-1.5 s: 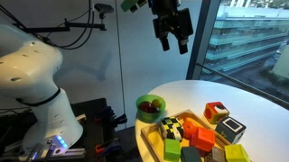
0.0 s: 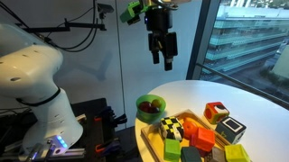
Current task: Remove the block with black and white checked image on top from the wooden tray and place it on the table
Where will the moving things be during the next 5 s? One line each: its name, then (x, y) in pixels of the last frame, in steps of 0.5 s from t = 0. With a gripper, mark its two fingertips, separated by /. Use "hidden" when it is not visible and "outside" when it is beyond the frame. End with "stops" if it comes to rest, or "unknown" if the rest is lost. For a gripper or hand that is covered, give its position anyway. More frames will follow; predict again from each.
checkered patterned soft block: (172, 129) (172, 129) (172, 129) (172, 129) (172, 129) (172, 129) (172, 130) (173, 130) (174, 131) (178, 120) (181, 105)
gripper: (167, 71)/(156, 65) (165, 85)/(156, 75) (169, 99)/(158, 86) (170, 113)/(160, 99) (169, 122)/(160, 108) (170, 128)/(161, 114) (173, 133)/(163, 118) (175, 136)/(166, 123) (174, 133)/(170, 127) (178, 117)/(176, 114) (181, 101)/(179, 99)

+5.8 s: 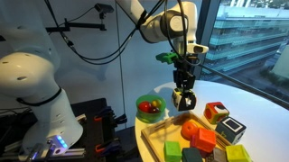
checkered patterned soft block: (184, 99) (179, 118) (175, 132) (176, 132) (176, 132) (176, 132) (176, 132) (176, 132) (176, 132) (177, 130) (179, 116)
gripper: (185, 97)/(180, 94) (186, 99)/(177, 93) (185, 102)/(175, 95) (181, 110)/(172, 102) (178, 120)/(170, 107) (177, 125)/(170, 111) (178, 132)/(171, 117) (178, 139)/(171, 123) (178, 138)/(173, 128) (179, 128)/(179, 127) (183, 114)/(183, 113)

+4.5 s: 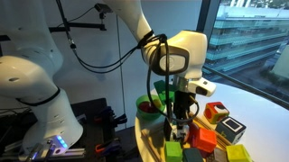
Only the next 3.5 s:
checkered patterned soft block: (177, 131) (179, 117) (182, 103) (182, 97) (178, 102) (174, 106) stops
orange toy fruit: (191, 131) (186, 130) (181, 129) (181, 136) (182, 132) (181, 130) (179, 133) (179, 135)
gripper: (179, 129)/(179, 128) (183, 115)/(182, 115) (186, 102)/(186, 102) (186, 97)/(185, 97) (186, 98)/(184, 96) (190, 102)/(184, 96) (191, 105)/(181, 96) (181, 93)/(170, 84)

